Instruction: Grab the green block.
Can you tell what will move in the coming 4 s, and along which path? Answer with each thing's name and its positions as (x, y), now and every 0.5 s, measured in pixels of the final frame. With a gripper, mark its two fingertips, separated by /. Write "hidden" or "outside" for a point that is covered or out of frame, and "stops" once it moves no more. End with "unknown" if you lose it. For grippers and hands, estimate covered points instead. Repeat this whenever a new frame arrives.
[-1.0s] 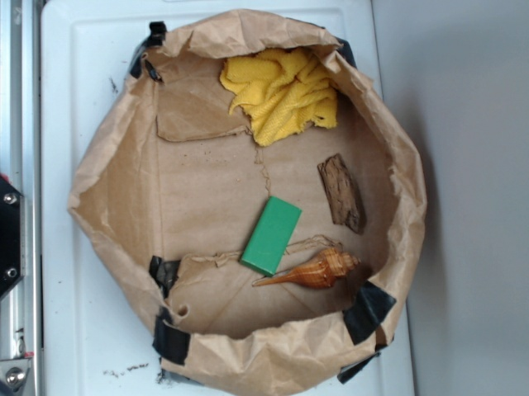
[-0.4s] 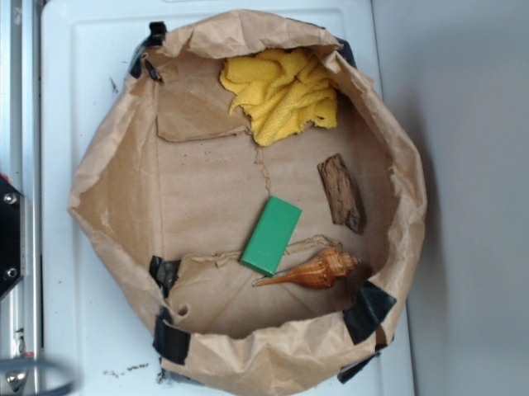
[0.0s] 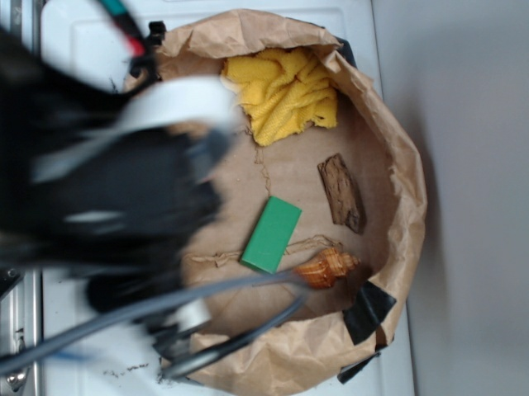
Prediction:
orange spiral seashell: (315, 271) (315, 271) (315, 271) (315, 271) (315, 271) (316, 272) (319, 277) (316, 295) (317, 296)
black robot gripper: (124, 202)/(165, 289) (167, 186)/(210, 264) (211, 170)/(255, 239) (237, 170)/(277, 225) (243, 179)/(281, 218) (252, 182)/(300, 209) (251, 213)/(302, 240) (247, 224)/(293, 250) (250, 229)/(284, 248)

